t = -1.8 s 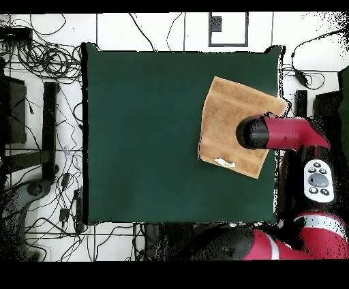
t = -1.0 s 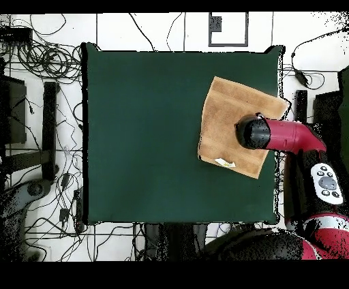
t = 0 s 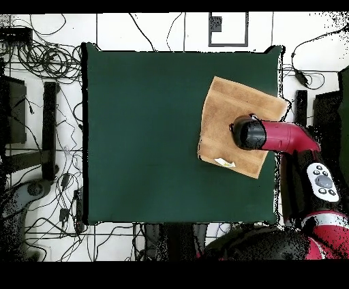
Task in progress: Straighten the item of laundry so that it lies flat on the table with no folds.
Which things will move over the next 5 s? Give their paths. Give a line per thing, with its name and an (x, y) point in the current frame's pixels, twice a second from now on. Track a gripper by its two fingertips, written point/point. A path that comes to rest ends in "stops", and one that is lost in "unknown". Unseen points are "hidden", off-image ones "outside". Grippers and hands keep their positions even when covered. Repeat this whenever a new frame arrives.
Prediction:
gripper: (239, 123)/(249, 118) (239, 123)/(249, 118) (239, 124)/(247, 117) (239, 124)/(247, 117) (241, 125)/(249, 118) (243, 125)/(250, 118) (243, 125)/(251, 118) (243, 125)/(251, 118) (244, 124)/(252, 117) (251, 124)/(259, 117) (254, 125)/(262, 118)

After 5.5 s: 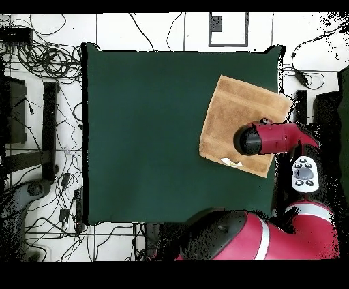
gripper: (261, 129)/(269, 123) (258, 131)/(268, 125) (247, 133)/(257, 128) (234, 126)/(244, 121) (229, 128)/(239, 124) (224, 133)/(234, 129) (219, 136)/(229, 132) (216, 134)/(225, 130) (213, 133)/(223, 129) (210, 130)/(220, 126) (203, 131)/(212, 127)

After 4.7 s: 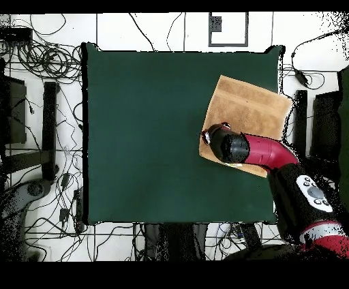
tan towel: (244, 127) (244, 127) (244, 126) (243, 126) (242, 125) (239, 123) (237, 122) (234, 121) (227, 122) (214, 127) (208, 130)
gripper: (208, 129)/(218, 125) (203, 130)/(212, 126) (203, 130)/(212, 126) (203, 127)/(213, 125) (203, 124)/(213, 123) (198, 120)/(207, 118) (197, 117)/(207, 117) (195, 115)/(204, 115) (187, 119)/(196, 119) (173, 133)/(183, 132) (169, 139)/(178, 138)

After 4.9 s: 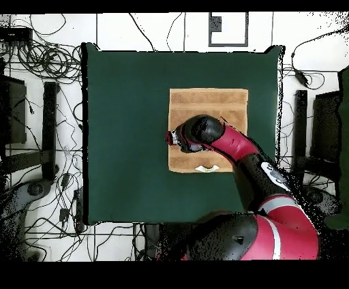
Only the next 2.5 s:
gripper: (169, 139)/(178, 138) (169, 140)/(179, 139) (171, 144)/(181, 141) (185, 133)/(195, 131) (204, 123)/(215, 121) unknown

